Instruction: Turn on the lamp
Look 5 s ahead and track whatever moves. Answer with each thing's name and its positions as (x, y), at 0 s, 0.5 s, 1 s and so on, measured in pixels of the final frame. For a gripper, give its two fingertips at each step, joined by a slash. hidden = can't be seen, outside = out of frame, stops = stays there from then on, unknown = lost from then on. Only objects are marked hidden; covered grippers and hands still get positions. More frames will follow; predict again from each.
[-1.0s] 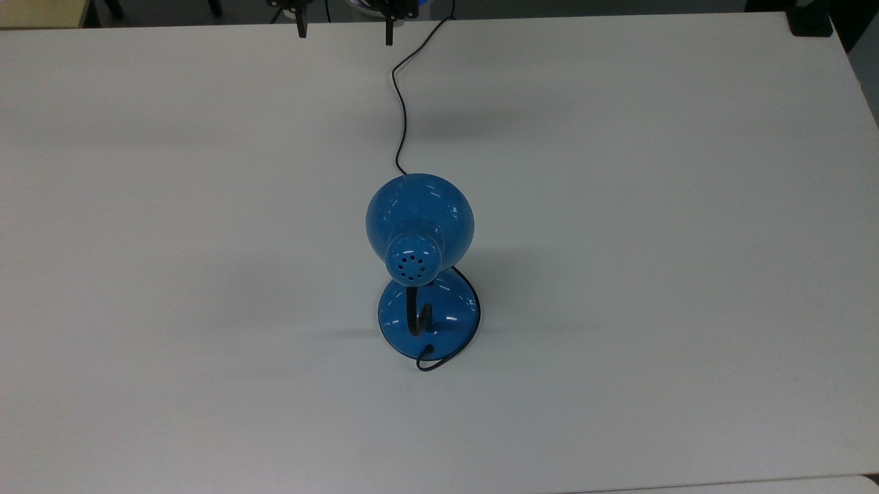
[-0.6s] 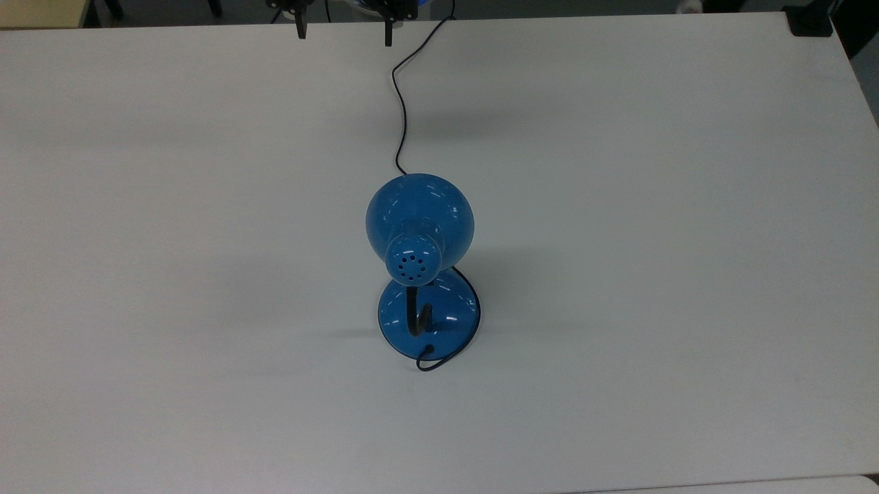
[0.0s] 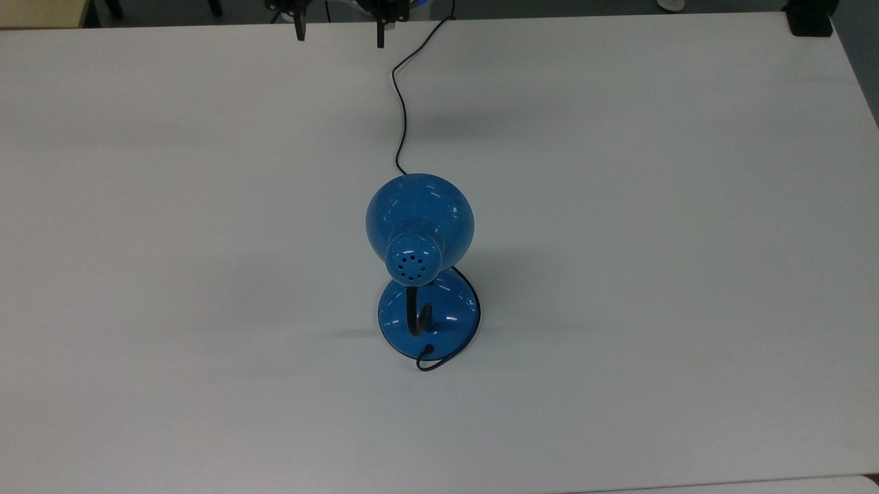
black robot gripper: (301, 40)/(380, 47) (336, 48)/(351, 50) (354, 83)/(361, 83) (389, 153)/(396, 153) (410, 212)/(417, 212) (414, 244)/(421, 244) (417, 262)/(424, 262) (418, 269)/(425, 269) stops

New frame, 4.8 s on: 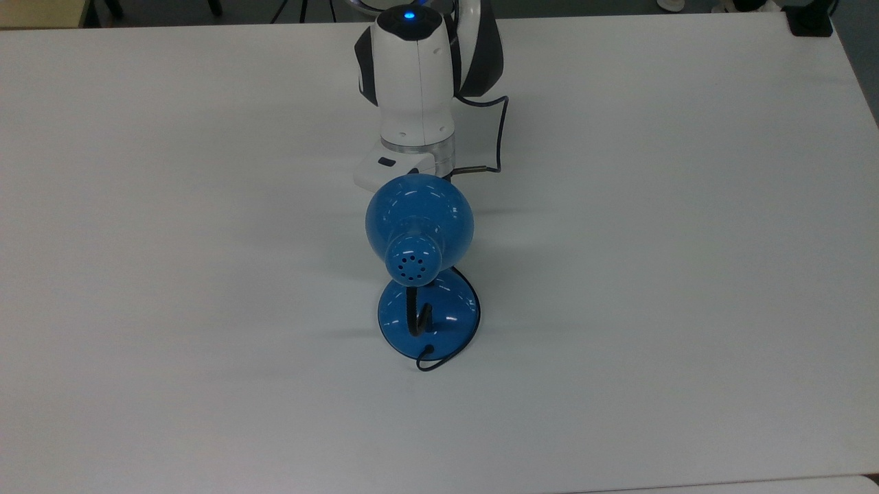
black robot gripper: (422, 273)/(429, 273) (418, 275)/(425, 275) (416, 276)/(423, 276) (416, 276)/(423, 276) (416, 278)/(423, 278) (415, 279)/(422, 279) (409, 250)/(416, 250) (400, 174)/(407, 174) (383, 97)/(396, 97) (351, 59)/(394, 63) (330, 51)/(412, 58)

